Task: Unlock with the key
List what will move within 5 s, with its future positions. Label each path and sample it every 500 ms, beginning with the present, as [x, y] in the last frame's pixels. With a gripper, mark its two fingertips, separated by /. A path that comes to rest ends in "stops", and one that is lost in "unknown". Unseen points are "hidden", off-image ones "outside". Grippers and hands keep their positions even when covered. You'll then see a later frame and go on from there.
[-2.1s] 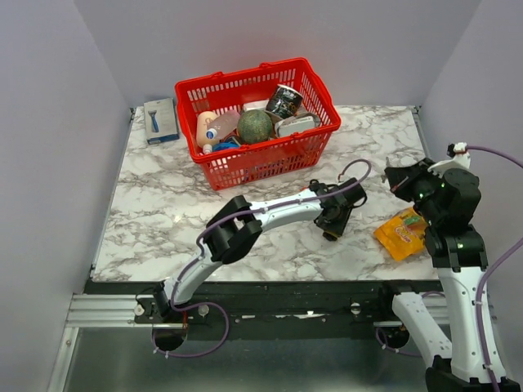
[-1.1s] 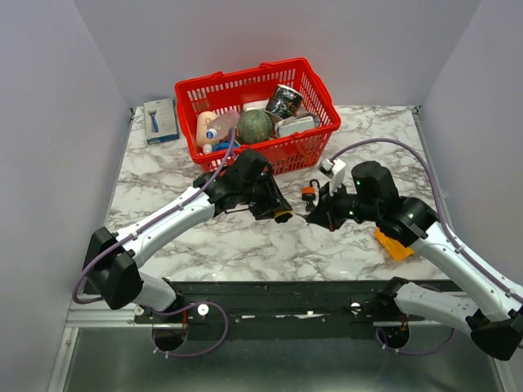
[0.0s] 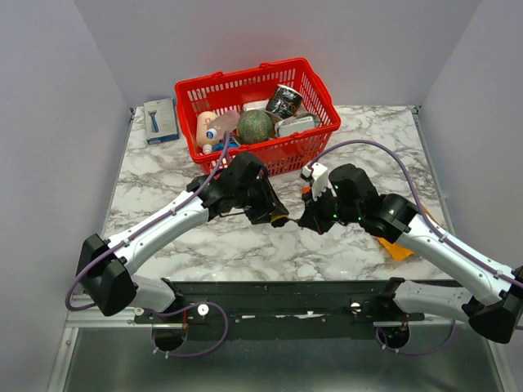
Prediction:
yellow padlock: [275, 215] [275, 216] [275, 216] [276, 216] [276, 216] [277, 216] [276, 214] [273, 212] [270, 209] [269, 206] [269, 204]
small keys with black heads: [297, 222] [297, 224] [296, 225] [295, 226] [292, 230] [285, 233] [281, 232] [285, 227] [290, 221] [287, 218] [285, 215]
robot's left gripper: [276, 219]/[287, 212] [277, 220]/[287, 214] [277, 219]/[288, 213] [277, 219]/[288, 213] [278, 220]/[288, 214] [278, 220]/[288, 215] [279, 218]/[289, 212] [276, 215]/[286, 208] [272, 212]/[280, 203] [272, 207]/[278, 197] [272, 207]/[278, 197]
robot's right gripper: [299, 222]/[299, 222] [298, 224]/[298, 224] [297, 225]/[297, 225] [296, 225]/[296, 225] [292, 230]/[292, 230] [285, 234]/[285, 234] [277, 231]/[277, 231] [281, 230]/[281, 230] [290, 221]/[290, 221] [284, 216]/[284, 216] [288, 212]/[288, 212]

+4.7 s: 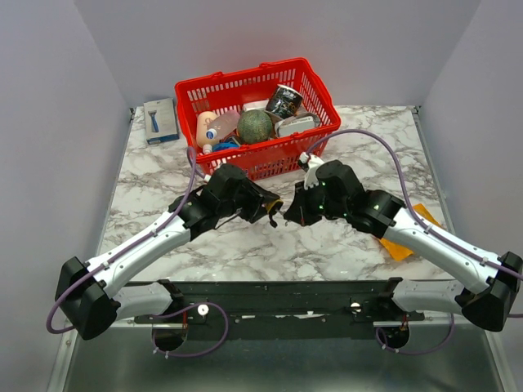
yellow padlock: [269, 204] [269, 203] [268, 201] [265, 201] [261, 202] [259, 203] stops
small keys with black heads: [285, 216] [285, 214] [284, 212] [281, 210] [278, 211] [276, 211] [276, 210] [276, 210] stops
robot's left gripper: [271, 208]/[278, 197] [272, 207]/[278, 197] [270, 206]/[276, 195] [268, 204]/[273, 193] [264, 206]/[269, 195] [262, 207]/[267, 196] stops
robot's right gripper: [286, 214]/[286, 214] [288, 212]/[288, 212] [286, 209]/[286, 209] [282, 206]/[282, 206] [279, 208]/[279, 208] [277, 209]/[277, 209] [278, 207]/[278, 207] [278, 206]/[278, 206] [276, 206]/[276, 206] stops

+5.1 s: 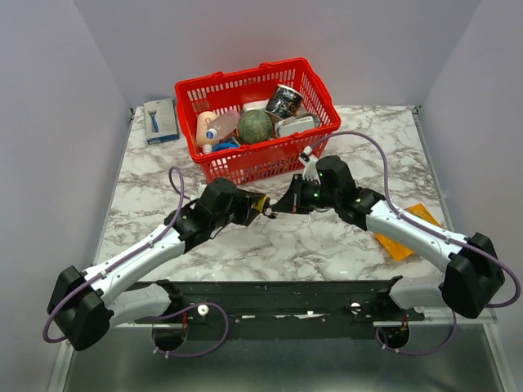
yellow padlock: [256, 205] [256, 206] [264, 200] [269, 195] [281, 180] [289, 171] [300, 171] [306, 189] [303, 212] [302, 223] [301, 225]
small keys with black heads: [272, 209] [271, 211] [277, 206] [280, 203] [291, 191] [299, 184] [306, 186] [304, 206] [298, 232] [296, 245] [294, 246]
robot's left gripper: [262, 208]/[264, 197] [261, 210]/[265, 198] [269, 205]/[273, 194] [273, 201]/[277, 190] [283, 188]/[287, 178] [292, 178]/[297, 169] [297, 175]/[304, 168] [301, 194]/[309, 191] [301, 219]/[303, 222] [303, 223]/[303, 225] [301, 224]/[302, 227]
robot's right gripper: [274, 207]/[274, 207] [273, 209]/[273, 209] [276, 204]/[276, 204] [280, 200]/[280, 200] [291, 188]/[291, 188] [300, 181]/[300, 181] [305, 179]/[314, 185] [328, 167]/[347, 168] [304, 184]/[309, 171] [303, 209]/[297, 198] [301, 209]/[298, 206]

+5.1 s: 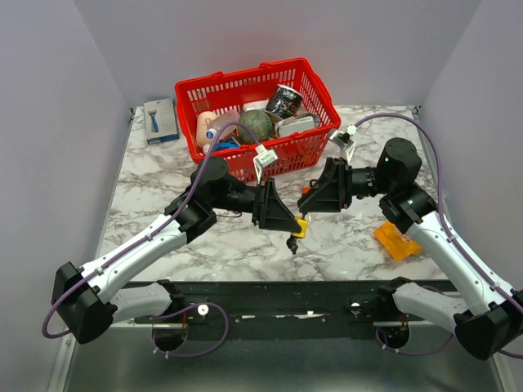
yellow padlock: [301, 225] [298, 207] hidden hidden hidden hidden hidden [282, 212] [286, 207] [288, 204] [288, 202]
small keys with black heads: [293, 246] [289, 224] [286, 216] hidden hidden hidden [274, 222] [278, 224] [284, 219] [287, 216] [286, 213]
robot's left gripper: [300, 223]/[301, 226] [292, 204]/[300, 209] [286, 195]/[299, 201] [286, 187]/[298, 194] [286, 185]/[297, 193] [285, 193]/[297, 201] [274, 210]/[286, 213] [277, 213]/[289, 213] [281, 205]/[292, 205] [282, 202]/[293, 202] [282, 199]/[293, 199]
robot's right gripper: [300, 209]/[298, 205] [296, 192]/[299, 190] [299, 184]/[305, 185] [301, 179]/[308, 181] [303, 178]/[309, 182] [304, 174]/[320, 186] [335, 172]/[350, 187] [350, 175]/[366, 189] [361, 178]/[377, 192] stops

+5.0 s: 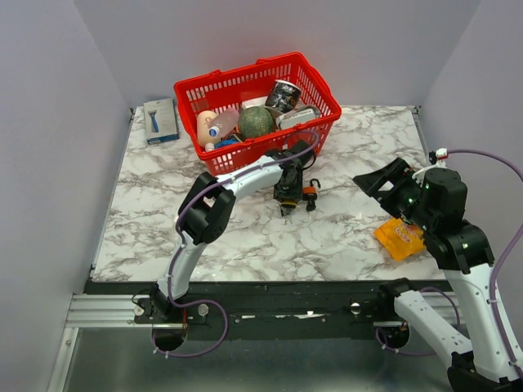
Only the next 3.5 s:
robot's left gripper: [282, 199]/[293, 199] [281, 199]/[292, 199] [280, 196]/[291, 195] [277, 194]/[294, 194] [272, 197]/[293, 198] [262, 198]/[287, 200] [251, 180]/[278, 181] [218, 174]/[246, 169]
robot's right gripper: [357, 177]/[374, 192] [357, 177]/[374, 192] [358, 178]/[375, 192] [358, 178]/[375, 192] [358, 179]/[375, 193] [357, 181]/[374, 196] [367, 180]/[386, 194] [373, 180]/[396, 191]

